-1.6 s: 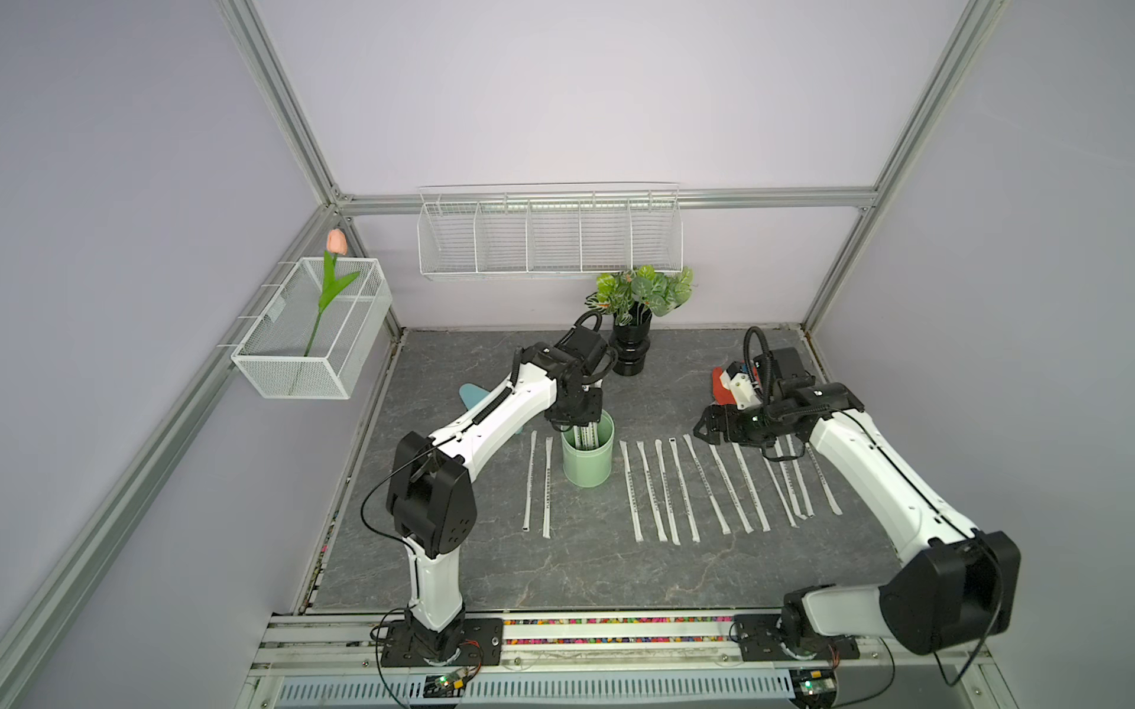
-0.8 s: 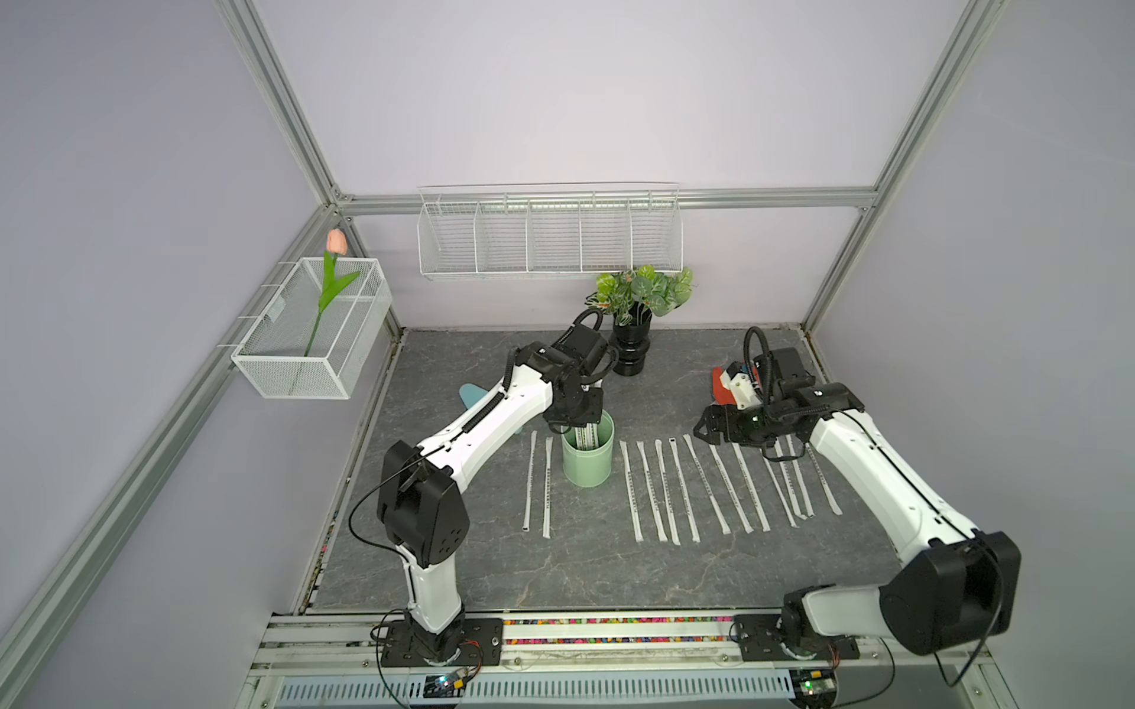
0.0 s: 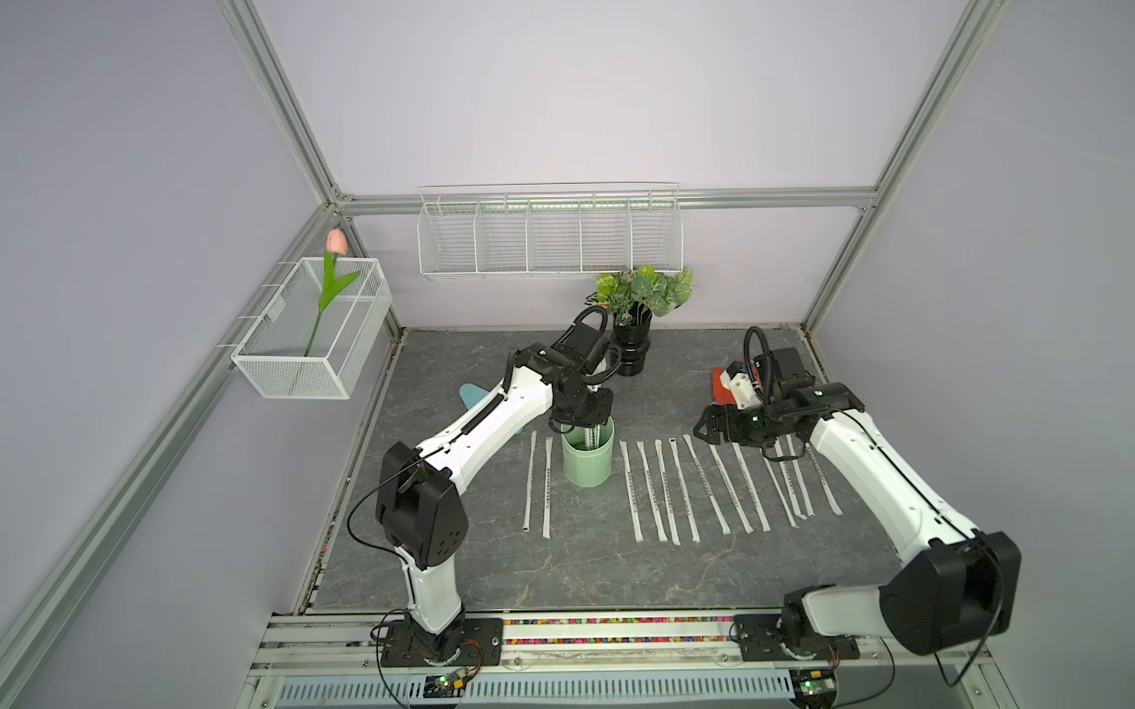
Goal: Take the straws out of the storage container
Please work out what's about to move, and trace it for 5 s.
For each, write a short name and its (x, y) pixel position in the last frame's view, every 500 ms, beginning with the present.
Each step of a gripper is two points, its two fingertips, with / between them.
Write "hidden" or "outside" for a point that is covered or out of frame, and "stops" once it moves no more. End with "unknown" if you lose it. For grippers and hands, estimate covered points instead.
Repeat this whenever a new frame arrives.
white paper-wrapped straw: (589, 440) (587, 437) (585, 435) (585, 436) (585, 437) (585, 438) (584, 435) (584, 433) (584, 430) (581, 419) (558, 389)
white paper-wrapped straw: (591, 440) (590, 437) (589, 435) (589, 436) (589, 437) (589, 438) (586, 435) (585, 433) (585, 430) (583, 419) (560, 389)
robot's left gripper: (599, 421)/(600, 422) (597, 421)/(604, 422) (586, 410)/(598, 411) (582, 414)/(593, 415) (584, 417)/(593, 418) (586, 417)/(590, 418) (587, 414)/(588, 414) (585, 411)/(586, 411) (578, 402)/(579, 402) (576, 366)/(577, 366) (548, 353)/(549, 353)

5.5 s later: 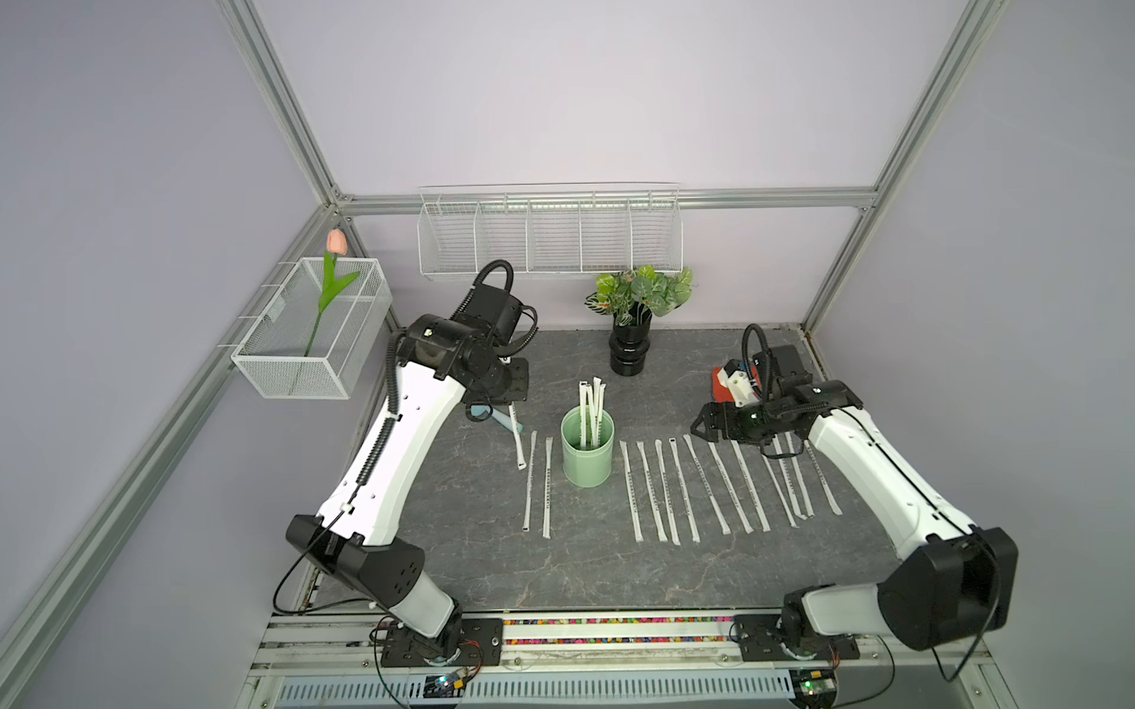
white paper-wrapped straw: (514, 429) (497, 486) (497, 491) stops
white paper-wrapped straw: (516, 429) (498, 486) (498, 491) (504, 491) stops
robot's left gripper: (509, 393)/(510, 393) (500, 449)/(502, 449) (501, 459)/(502, 459) (507, 463)/(509, 463) (508, 461)/(513, 461) (506, 471)/(512, 471) (505, 469)/(514, 469) (504, 411)/(514, 410) (550, 397)/(562, 395) (568, 401)/(580, 400) (572, 403)/(585, 402)

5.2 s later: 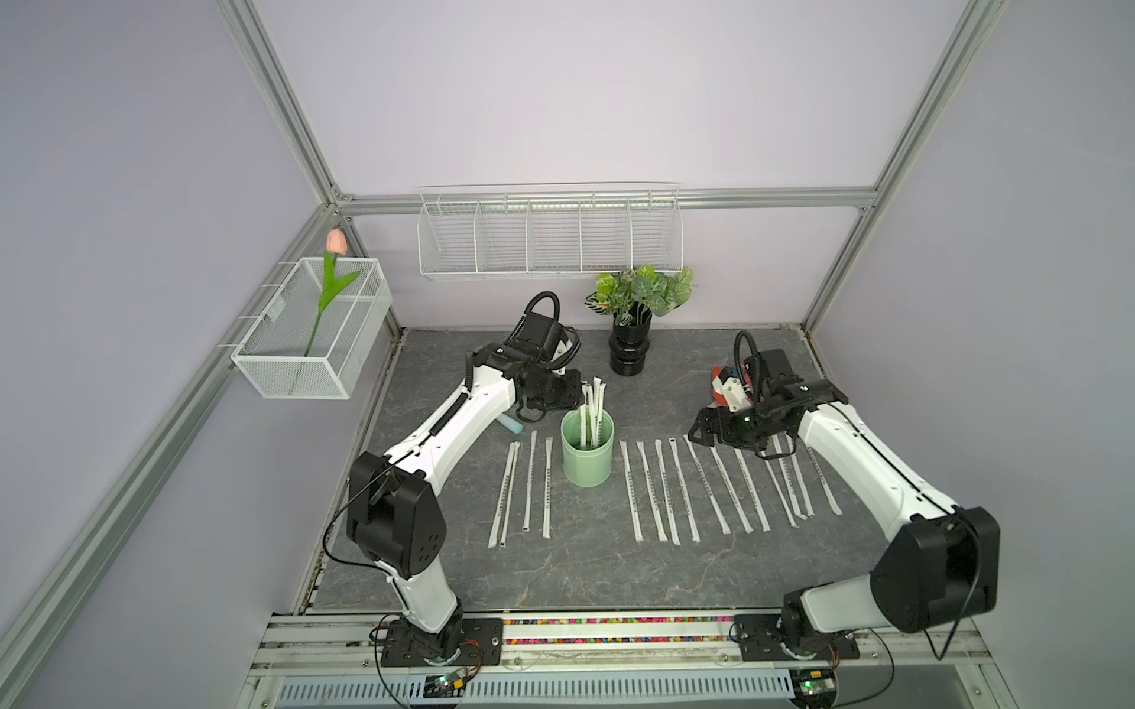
white paper-wrapped straw: (584, 427) (584, 429) (587, 429) (585, 428) (579, 418) (568, 388) (532, 368) (490, 410) (480, 451) (477, 487) (479, 493)
robot's left gripper: (572, 402)/(585, 401) (577, 401)/(587, 400) (580, 400)/(584, 400) (577, 400)/(581, 400) (572, 394)/(576, 394) (563, 355)/(565, 355) (504, 319)/(505, 319) (481, 365)/(483, 365) (479, 422)/(480, 422) (484, 443)/(485, 443) (491, 450)/(492, 450)

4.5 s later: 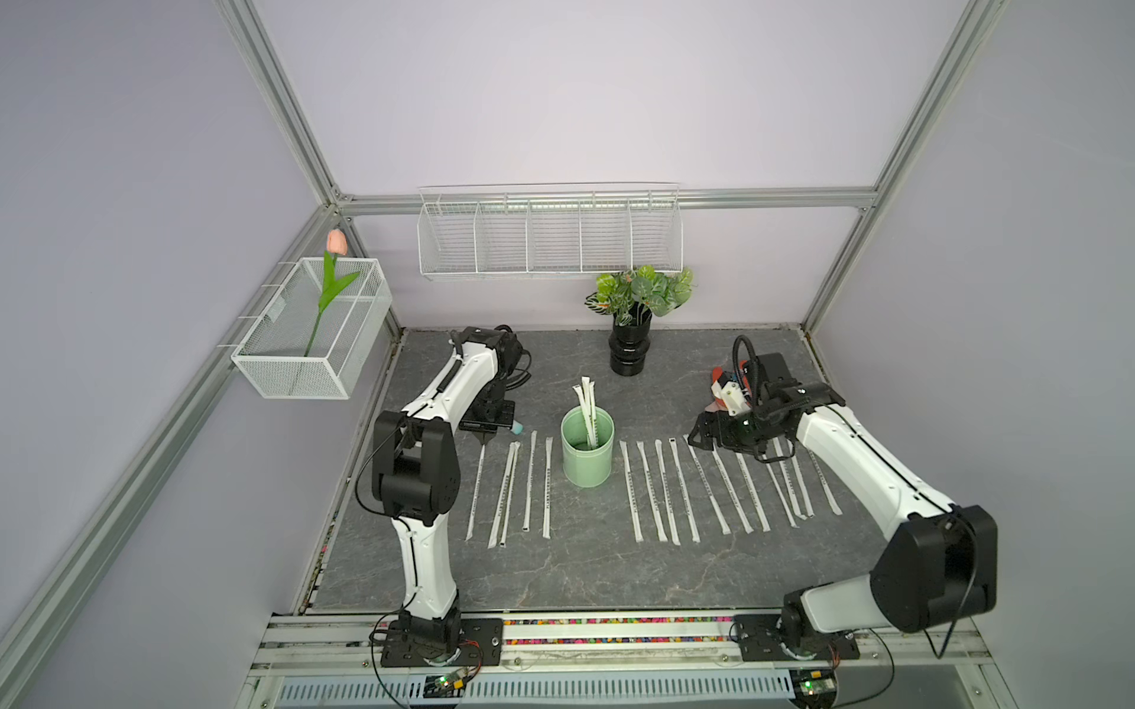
robot's left gripper: (485, 443)/(486, 443) (491, 450)/(492, 450) (490, 455)/(491, 455) (491, 450)/(494, 451) (490, 449)/(494, 450) (487, 449)/(495, 449) (497, 394)/(509, 393) (568, 394)/(580, 392) (580, 400)/(591, 398) stops

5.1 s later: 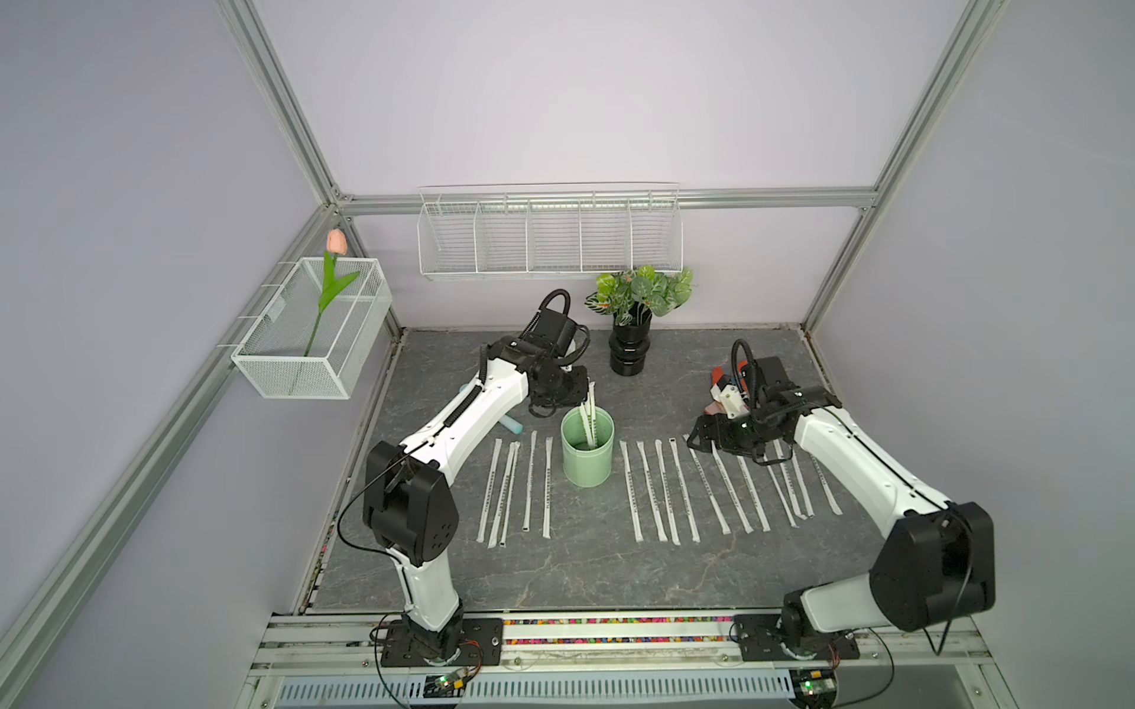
robot's right gripper: (688, 444)/(722, 449) (688, 444)/(722, 449) (687, 443)/(721, 448) (687, 443)/(720, 447) (677, 437)/(709, 439) (663, 430)/(695, 427) stops

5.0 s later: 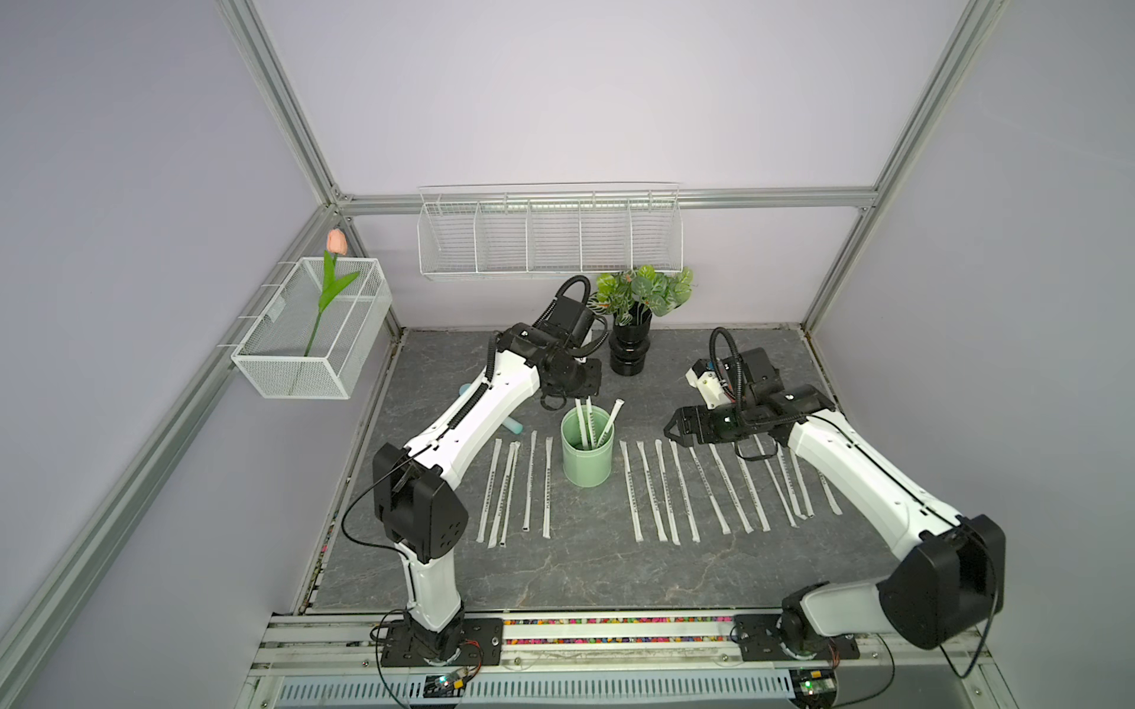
white paper-wrapped straw: (591, 427) (592, 408) (577, 384) (541, 383) (488, 415) (467, 453) (467, 479) (467, 485) stops
robot's left gripper: (588, 389)/(592, 390) (586, 362)/(589, 362) (563, 324)/(565, 324) (529, 324)/(531, 324) (493, 363)/(494, 363) (473, 402)/(475, 403) (480, 434)/(483, 434) stops

